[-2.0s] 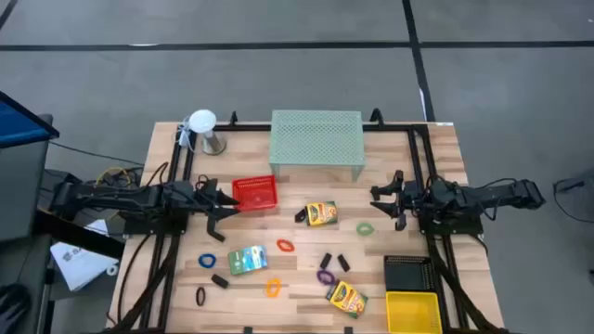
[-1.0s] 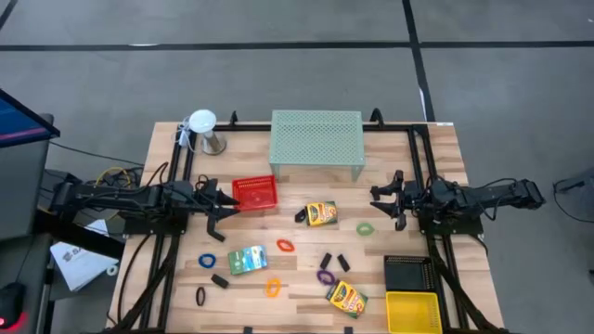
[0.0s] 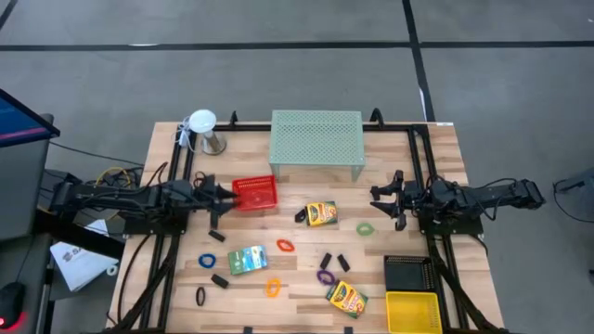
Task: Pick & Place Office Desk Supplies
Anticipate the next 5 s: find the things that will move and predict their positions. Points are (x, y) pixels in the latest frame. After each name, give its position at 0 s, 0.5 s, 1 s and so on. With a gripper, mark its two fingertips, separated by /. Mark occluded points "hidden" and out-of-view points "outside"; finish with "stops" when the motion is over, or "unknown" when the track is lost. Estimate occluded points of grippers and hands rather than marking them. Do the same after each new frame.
robot's left gripper: (240, 194)/(242, 200) (237, 184)/(235, 188) (237, 233)/(234, 232) (254, 247)/(254, 245) (297, 209)/(297, 210) (307, 161)/(305, 169) (259, 249)/(254, 260) (241, 269)/(229, 280) (275, 249)/(267, 259) (275, 251)/(268, 259) (254, 247)/(248, 257)
robot's right gripper: (370, 202)/(370, 192) (370, 202)/(370, 192) (370, 202)/(370, 192) (381, 187)/(376, 183) (402, 167)/(393, 165) (393, 162)/(387, 161) (390, 163)/(384, 161) (394, 165)/(387, 163) (398, 162)/(390, 159) (397, 162)/(390, 160) (395, 168)/(388, 165)

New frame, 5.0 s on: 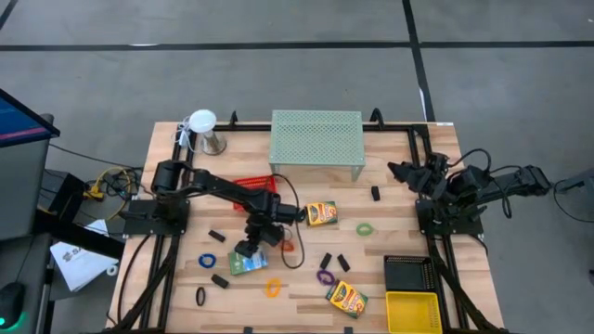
green and blue crayon box: (248, 260) (248, 261) (248, 261) (247, 262) (246, 263) (246, 266) (257, 258) (276, 242) (286, 228) (283, 220) (268, 210)
robot's left gripper: (254, 247)/(248, 257) (257, 249)/(251, 259) (267, 251)/(260, 260) (262, 253)/(257, 262) (261, 256)/(259, 260) (260, 259)/(260, 259) (267, 258)/(267, 258) (279, 243)/(279, 243) (288, 221)/(288, 221) (285, 212)/(285, 212) (261, 200)/(261, 200)

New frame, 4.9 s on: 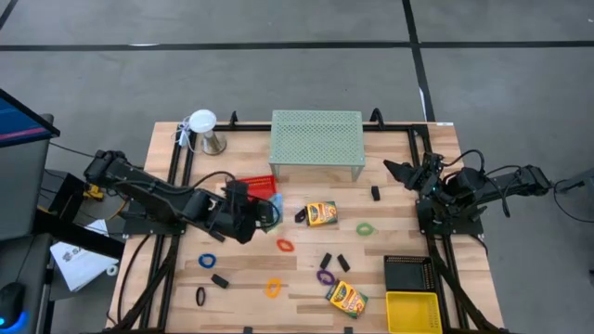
green and blue crayon box: (271, 212) (254, 199) (246, 193) (244, 191) (242, 190) hidden hidden (242, 194) stops
robot's left gripper: (268, 203)/(268, 203) (246, 188)/(246, 188) (240, 175)/(240, 175) (239, 178)/(239, 178) (238, 179)/(238, 178) (236, 179)/(241, 177) (258, 168)/(263, 169) (293, 218)/(297, 220) (304, 236)/(308, 236) (302, 233)/(310, 231) (303, 222)/(308, 220)

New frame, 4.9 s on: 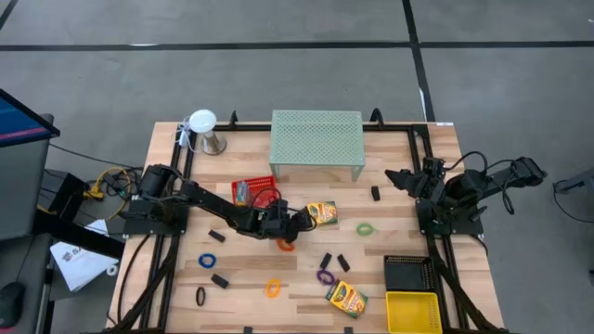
yellow crayon box: (321, 213) (321, 213) (321, 213) (323, 213) (326, 212) (326, 213) (319, 214) (312, 214) (286, 204) (284, 222) (285, 227)
robot's left gripper: (303, 223)/(308, 221) (304, 225)/(309, 223) (302, 223)/(307, 221) (308, 225)/(312, 223) (309, 223)/(310, 223) (314, 223)/(314, 223) (317, 214)/(317, 214) (317, 212)/(317, 212) (289, 196)/(289, 196) (272, 189)/(272, 189) (274, 196)/(274, 196)

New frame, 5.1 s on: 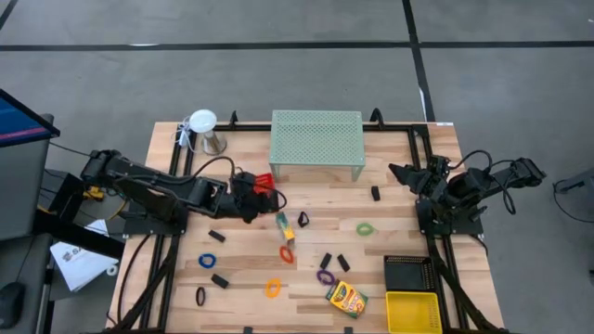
yellow crayon box: (285, 227) (285, 227) (285, 227) (285, 227) (285, 227) (285, 227) (285, 227) (285, 228) (284, 230) (283, 228) (282, 242)
robot's left gripper: (277, 202)/(277, 202) (290, 243)/(298, 241) (294, 249)/(303, 251) (283, 254)/(294, 254) (284, 252)/(295, 251) (283, 244)/(294, 244) (283, 245)/(291, 245) (287, 245)/(288, 245) (292, 249)/(292, 249) (283, 228)/(283, 228) (290, 239)/(290, 239)

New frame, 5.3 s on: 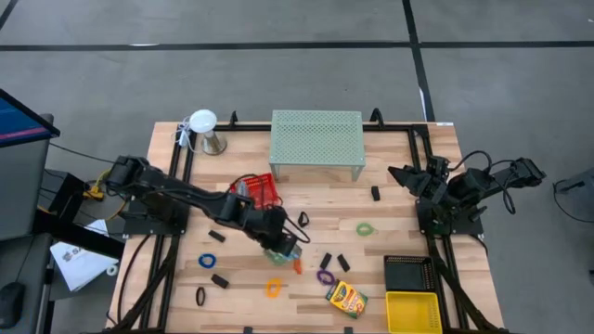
yellow crayon box: (282, 250) (289, 248) (296, 246) (303, 244) (303, 243) (303, 243) (303, 242) (302, 241) (298, 235) (287, 216) (277, 197)
red-orange hair tie: (297, 265) (293, 264) (289, 263) (285, 263) (283, 261) (282, 260) (283, 261) (292, 271) stops
robot's left gripper: (288, 248)/(288, 248) (290, 255)/(292, 256) (285, 254)/(294, 258) (296, 253)/(301, 256) (287, 253)/(294, 257) (290, 253)/(294, 257) (291, 249)/(296, 256) (303, 254)/(303, 254) (298, 249)/(298, 249) (297, 235)/(297, 235) (277, 201)/(277, 201)

